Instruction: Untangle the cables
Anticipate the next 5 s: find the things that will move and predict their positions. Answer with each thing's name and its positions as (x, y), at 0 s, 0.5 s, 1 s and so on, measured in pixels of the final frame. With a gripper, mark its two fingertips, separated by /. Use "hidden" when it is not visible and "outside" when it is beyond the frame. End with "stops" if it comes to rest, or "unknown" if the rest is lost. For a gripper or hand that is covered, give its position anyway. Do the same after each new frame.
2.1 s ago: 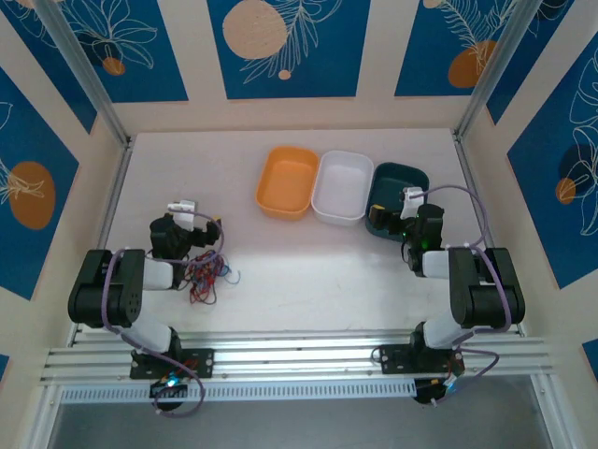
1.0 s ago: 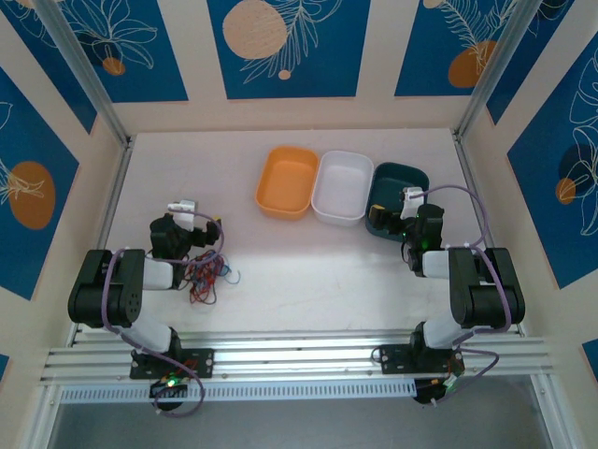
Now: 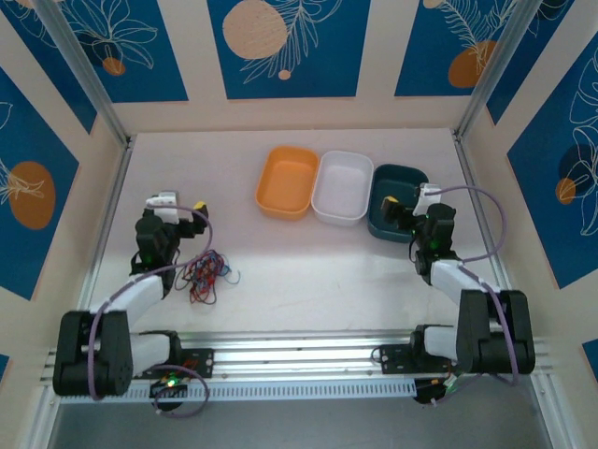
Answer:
red cables: (204, 277) (204, 277) (205, 277) (230, 267) (263, 262) (296, 257) stops
blue cables: (216, 270) (216, 270) (218, 270) (245, 262) (278, 260) (312, 258) (312, 258) (312, 258) (312, 258) (312, 258) (309, 251)
black cable: (198, 272) (198, 272) (199, 272) (226, 263) (259, 258) (292, 254) (292, 254) (292, 254) (292, 254) (294, 250) (299, 235)
black cable: (205, 268) (205, 268) (206, 268) (233, 259) (266, 255) (299, 252) stops
black cable: (203, 283) (203, 283) (204, 283) (229, 274) (261, 270) (293, 266) stops
robot's left gripper: (165, 204)/(198, 204) (140, 238)/(170, 219) (180, 281)/(202, 259) (227, 265)/(234, 261) (294, 253)/(298, 253) (284, 245)/(296, 245) (255, 244)/(269, 244) (264, 255)/(274, 254) stops
robot's right gripper: (392, 199)/(424, 201) (404, 200)/(436, 211) (382, 211)/(416, 219) (349, 213)/(379, 217) (343, 223)/(368, 228) (339, 240)/(353, 244) (324, 239)/(334, 241) (299, 245)/(308, 245) (291, 247)/(297, 247) (297, 242)/(297, 242) (302, 219)/(302, 219)

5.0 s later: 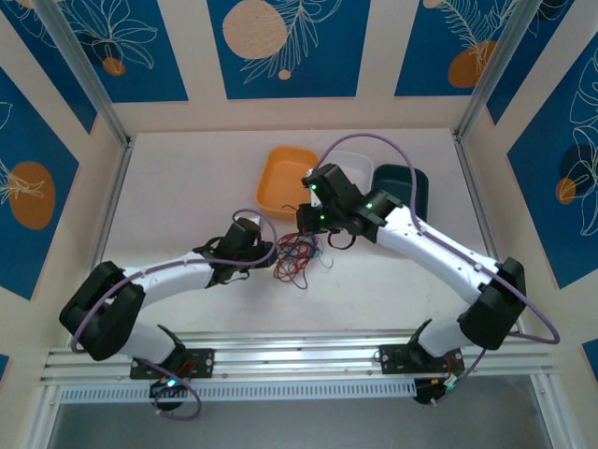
black cable: (299, 235) (301, 210) (310, 185) (320, 159) (370, 147) (409, 162) (404, 191) (394, 199) stops
black cable: (299, 249) (299, 247) (299, 241) (299, 235) stops
robot's left gripper: (264, 252)/(272, 251) (253, 253)/(263, 252) (244, 251)/(262, 247) (229, 250)/(258, 243) (219, 253)/(249, 245) stops
robot's right gripper: (302, 220)/(302, 220) (308, 187)/(308, 187) (325, 142)/(325, 142) (352, 109)/(352, 109) (395, 90)/(395, 90) (445, 112)/(445, 112) (426, 154)/(426, 154) (414, 188)/(414, 188) (405, 207)/(405, 207) (403, 195)/(417, 200) (382, 198)/(398, 202)

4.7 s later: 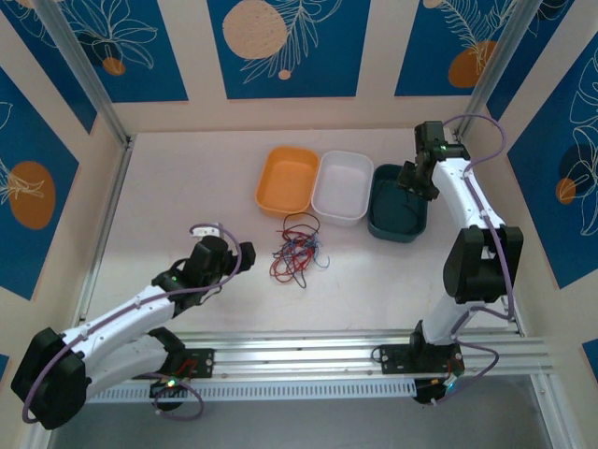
red cables: (293, 256) (293, 256) (293, 256) (293, 256) (286, 259) (269, 266) (256, 270) (251, 270) stops
blue cables: (305, 252) (305, 252) (305, 252) (305, 252) (297, 253) (279, 256) (265, 258) (261, 258) stops
black cable: (299, 235) (299, 235) (299, 235) (299, 235) (292, 236) (273, 239) (259, 241) (255, 241) (257, 231) (280, 213) (318, 193)
black cable: (295, 265) (295, 265) (295, 265) (295, 265) (289, 268) (272, 275) (258, 279) (253, 278) (253, 276) stops
robot's left gripper: (215, 254)/(246, 247) (219, 256)/(250, 249) (233, 254)/(262, 247) (266, 253)/(289, 249) (272, 261)/(273, 261) (249, 270)/(249, 270) (232, 271)/(232, 271) (227, 268)/(228, 268) stops
robot's right gripper: (405, 187)/(420, 193) (348, 210)/(365, 211) (315, 221)/(330, 218) (315, 220)/(331, 217) (313, 222)/(329, 219) (302, 232)/(318, 228) (272, 231)/(287, 223) (260, 229)/(272, 221) (267, 223)/(267, 223) (277, 194)/(278, 194) (311, 180)/(311, 180)

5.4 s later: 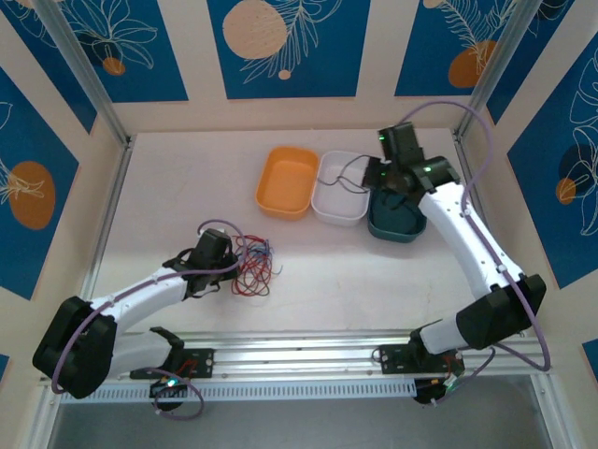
red cables: (252, 266) (252, 266) (252, 266) (252, 266) (252, 266) (252, 266) (252, 266) (254, 266) (259, 267) (265, 267) (264, 266)
blue cables: (260, 254) (260, 254) (260, 254) (260, 254) (260, 254) (260, 254) (260, 254) (262, 254) (269, 255) (274, 255) (273, 254)
black cable: (348, 177) (370, 184) (393, 190) (396, 196) (395, 202) (394, 208) stops
black cable: (254, 272) (254, 272) (254, 272) (254, 272) (254, 272) (254, 272) (254, 272) (256, 272) (261, 272) (267, 271) (267, 271)
robot's left gripper: (228, 265)/(233, 264) (222, 266)/(242, 262) (216, 266)/(246, 259) (212, 267)/(242, 259) (212, 267)/(242, 259) (212, 265)/(243, 257) (215, 258)/(242, 246) (229, 255)/(249, 243) (255, 249)/(267, 242) (254, 244)/(266, 236) (239, 251)/(252, 241)
robot's right gripper: (376, 176)/(376, 176) (420, 185)/(420, 185) (426, 191)/(426, 191) (412, 206)/(413, 206) (402, 215)/(410, 218) (405, 199)/(427, 209) (357, 204)/(382, 208) (314, 226)/(349, 224) (307, 235)/(341, 232) (281, 262)/(304, 252) (265, 278)/(277, 268)

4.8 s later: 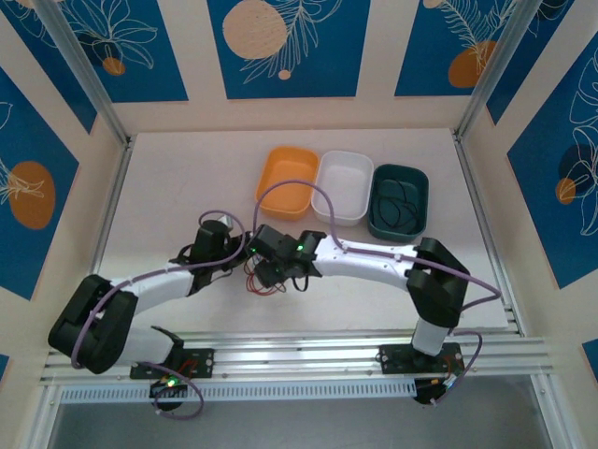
black cable: (267, 271) (266, 271) (266, 267) (267, 254) (267, 240) (278, 217) (293, 188) (320, 164) (352, 146) (394, 154) (406, 166)
robot's left gripper: (247, 249)/(259, 241) (232, 257)/(246, 248) (230, 261)/(244, 252) (237, 268)/(250, 261) (243, 268)/(246, 267) (242, 265)/(243, 264) (233, 267)/(245, 261) (227, 265)/(247, 255) (211, 263)/(239, 251) (202, 261)/(230, 249) (201, 261)/(230, 250)
robot's right gripper: (267, 273)/(282, 263) (270, 280)/(276, 275) (272, 264)/(273, 264) (273, 250)/(274, 249) (272, 235)/(273, 235) (284, 202)/(285, 201) (301, 166)/(302, 165) (324, 124)/(325, 124) (371, 92)/(372, 92) (404, 97)/(405, 97) (409, 110)/(409, 110)

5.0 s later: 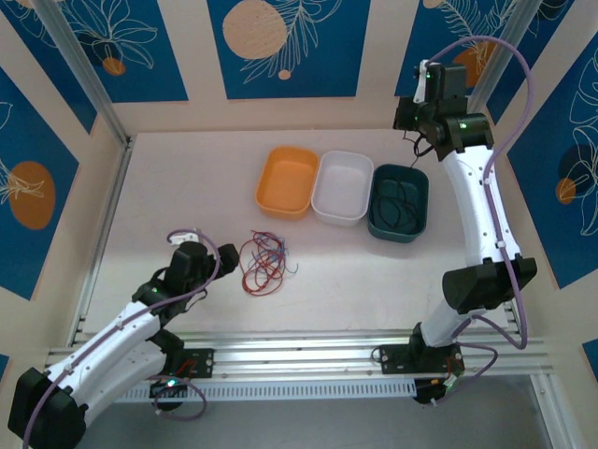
black cable: (406, 166) (398, 191) (396, 194) (395, 198) stops
robot's left gripper: (201, 261)/(230, 250) (202, 262)/(231, 251) (203, 262)/(233, 252) (204, 262)/(233, 252) (204, 265)/(233, 254) (204, 264)/(233, 254) (204, 264)/(233, 254) (209, 269)/(238, 258) (218, 270)/(247, 260) stops
robot's right gripper: (409, 109)/(410, 109) (401, 154)/(402, 155) (398, 187)/(399, 187) (389, 201)/(390, 201) (384, 212)/(384, 212) (383, 202)/(396, 205) (381, 189)/(398, 193) (311, 215)/(328, 215) (293, 241)/(305, 241) (281, 245)/(290, 245) (278, 246)/(283, 246)

